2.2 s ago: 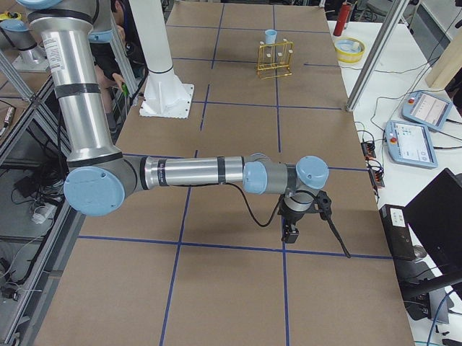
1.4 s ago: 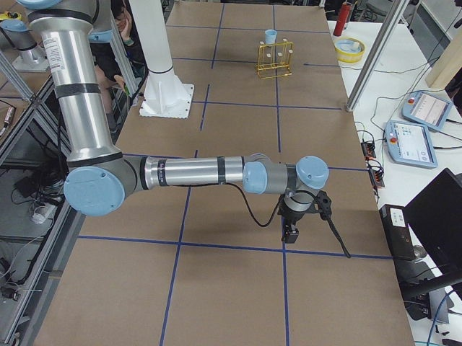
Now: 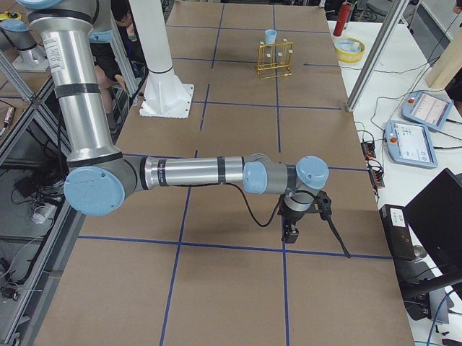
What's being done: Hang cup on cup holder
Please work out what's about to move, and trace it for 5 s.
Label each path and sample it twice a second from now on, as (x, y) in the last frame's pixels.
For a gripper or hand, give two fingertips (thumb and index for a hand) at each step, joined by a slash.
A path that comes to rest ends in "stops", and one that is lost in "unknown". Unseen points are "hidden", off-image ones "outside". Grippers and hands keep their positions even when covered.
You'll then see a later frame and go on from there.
robot's left gripper: outside outside outside/(270, 6) (273, 8)/(271, 15) (270, 18)/(269, 25) (262, 22)/(260, 27) (264, 16)/(264, 22) (264, 22)/(265, 28) (263, 29)/(264, 35) (263, 34)/(264, 41) (263, 37)/(264, 44)

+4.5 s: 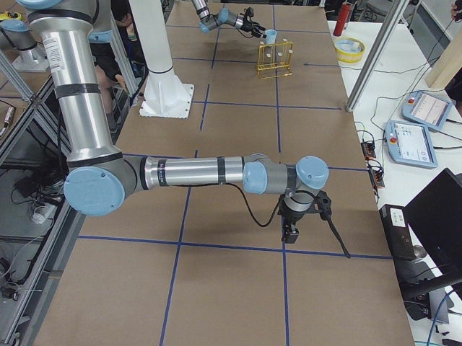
light blue cup: (271, 37) (271, 37) (271, 37) (272, 36) (272, 36) (272, 35) (273, 34) (272, 29) (271, 21) (270, 13) (268, 7)
robot's left gripper: (263, 34)/(264, 41) (263, 37)/(264, 44) (267, 37)/(269, 44) (270, 39)/(272, 46) (271, 40)/(273, 47) (272, 41)/(274, 46) (272, 39)/(273, 44) (271, 32)/(270, 39) (273, 21)/(271, 31) (274, 8)/(272, 19) (272, 2)/(270, 12)

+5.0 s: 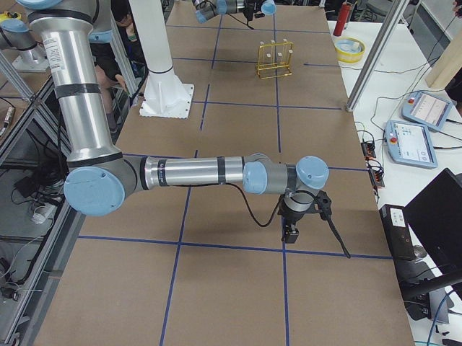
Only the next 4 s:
light blue cup: (268, 7) (260, 31) (253, 54) stops
human hand on the left: (124, 84)/(123, 89) (124, 84)/(123, 89) (124, 84)/(123, 89) (124, 83)/(122, 88) (124, 81)/(122, 86) (122, 76)/(120, 81) (121, 71)/(119, 76) (122, 64)/(121, 69) (129, 51)/(129, 56)
robot's left gripper: (272, 2)/(270, 12) (265, 4)/(263, 13) (261, 4)/(260, 14) (260, 0)/(258, 14) (258, 2)/(255, 18) (260, 11)/(252, 22) (261, 8)/(252, 17) (261, 8)/(255, 15) (259, 6)/(256, 11)

